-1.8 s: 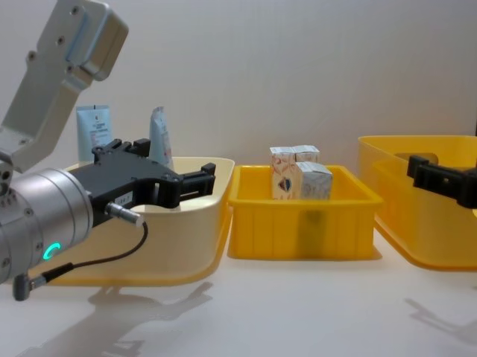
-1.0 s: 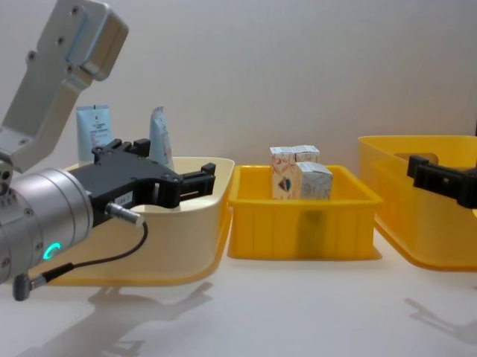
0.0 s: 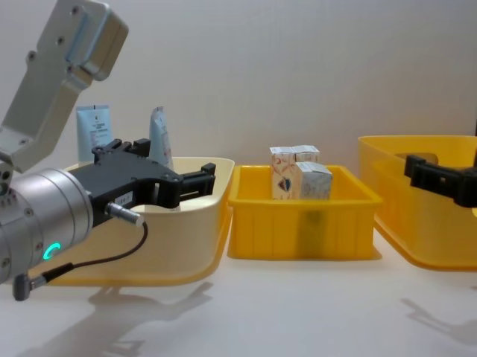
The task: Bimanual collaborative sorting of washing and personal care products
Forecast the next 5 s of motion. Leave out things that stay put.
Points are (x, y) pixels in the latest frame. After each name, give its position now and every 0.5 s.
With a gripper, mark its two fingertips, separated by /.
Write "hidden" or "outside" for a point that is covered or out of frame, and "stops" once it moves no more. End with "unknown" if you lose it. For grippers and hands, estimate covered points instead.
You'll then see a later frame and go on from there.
white patterned soap box: (312, 202) (312, 202) (312, 202) (312, 202) (312, 202) (312, 202) (312, 202) (312, 202) (312, 202) (310, 192) (312, 155)
right gripper: (409, 167)/(476, 163) (354, 129)/(428, 128) (320, 107)/(392, 110) (311, 123)/(383, 128) (289, 142)/(357, 145) (283, 159)/(350, 161) (282, 174)/(348, 175) (282, 177)/(343, 179) (293, 178)/(332, 179) (294, 168)/(329, 169) (297, 128)/(332, 128)

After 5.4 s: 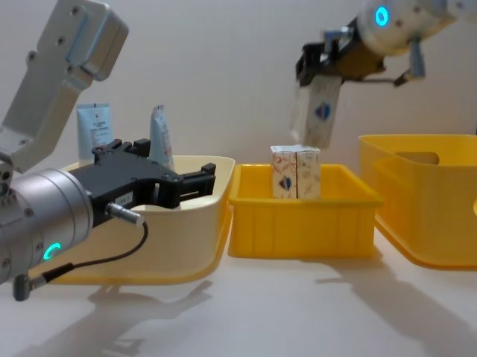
white patterned soap box: (316, 107) (381, 57) (439, 65) hidden hidden hidden hidden hidden hidden hidden hidden
left gripper: (144, 149)/(210, 178) (144, 149)/(210, 178) (144, 149)/(210, 178) (144, 149)/(210, 178) (144, 149)/(210, 178) (144, 149)/(210, 178) (145, 145)/(211, 174) (148, 128)/(214, 155) (143, 117)/(208, 143) (135, 116)/(199, 140) (130, 118)/(192, 141)
right gripper: (303, 75)/(337, 75) (369, 24)/(402, 24) (428, 33)/(460, 34) (427, 68)/(464, 71) (397, 101)/(443, 108) (371, 128)/(426, 138) (369, 131)/(422, 141) stops

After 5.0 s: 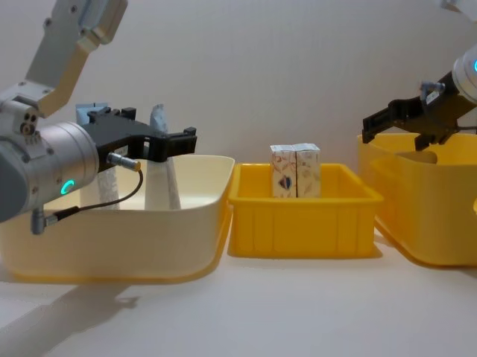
blue and white tube: (162, 177) (162, 177) (162, 177) (162, 177) (161, 177) (160, 176) (160, 175) (165, 134) (175, 65) (185, 10) (192, 6)
left gripper: (130, 118)/(192, 141) (123, 131)/(182, 150) (131, 137)/(182, 153) (139, 144)/(183, 157) (149, 150)/(177, 157) (154, 152)/(173, 156) (155, 151)/(173, 155) outside outside outside outside
right gripper: (367, 132)/(421, 142) (367, 132)/(421, 142) (367, 132)/(421, 142) (367, 132)/(421, 142) (367, 132)/(421, 142) (367, 132)/(421, 142) (367, 132)/(421, 142) (367, 132)/(420, 141) (365, 131)/(419, 140) (362, 126)/(414, 133) (347, 103)/(391, 102)

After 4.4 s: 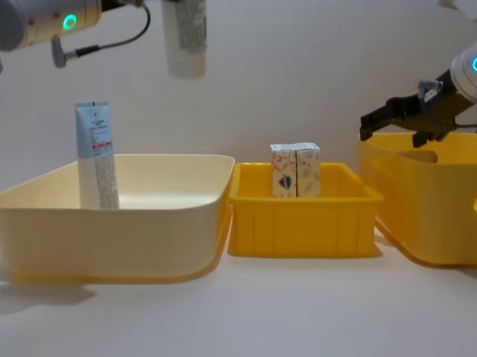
blue and white tube: (183, 10) (191, 6) (198, 2) (206, 1) (217, 6) (229, 13) (232, 19) (232, 25) (233, 28) stops
right gripper: (364, 130)/(418, 139) (350, 108)/(395, 108) (336, 86)/(373, 78) (313, 77)/(346, 63) (279, 90)/(315, 68) (252, 102)/(284, 68) (243, 97)/(275, 59) (244, 83)/(279, 46) (227, 67)/(267, 38) (216, 59)/(256, 37) (210, 57)/(247, 41)

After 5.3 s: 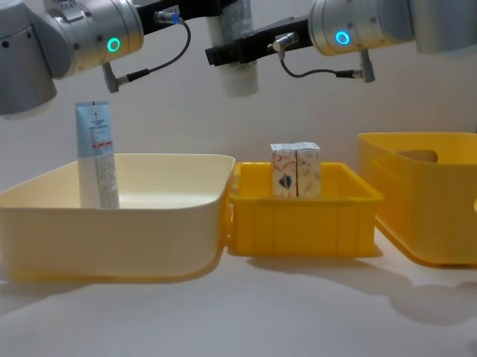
blue and white tube: (232, 31) (231, 31) (231, 31) (230, 31) (230, 32) (234, 31) (273, 23) (343, 16) (389, 26) (416, 45) (443, 65)
left gripper: (224, 0)/(240, 0) (223, 0)/(240, 0) (223, 0)/(239, 0) (223, 0)/(239, 0) (219, 0)/(243, 0) (207, 0)/(250, 0) (201, 0)/(253, 0) stops
right gripper: (209, 57)/(242, 42) (210, 56)/(237, 44) (211, 55)/(232, 45) (212, 54)/(228, 46) (212, 56)/(228, 47) (215, 54)/(232, 46) (255, 47)/(271, 39) (324, 41)/(341, 33) (371, 51)/(389, 43) (400, 71)/(418, 62) (429, 90)/(447, 81)

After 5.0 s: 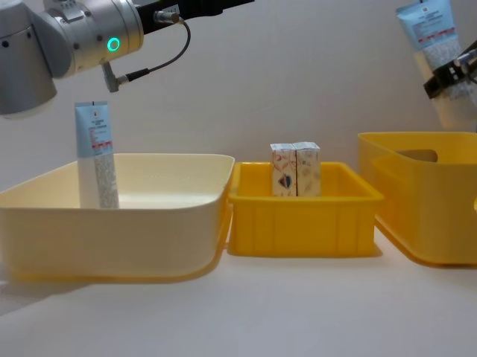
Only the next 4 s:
blue and white tube: (443, 65) (441, 75) (437, 100) (431, 147) (422, 163) (414, 167) stops
right gripper: (429, 90)/(447, 81) (430, 102)/(447, 92) (428, 124)/(445, 115) (422, 137)/(455, 128) (420, 141)/(460, 131) stops

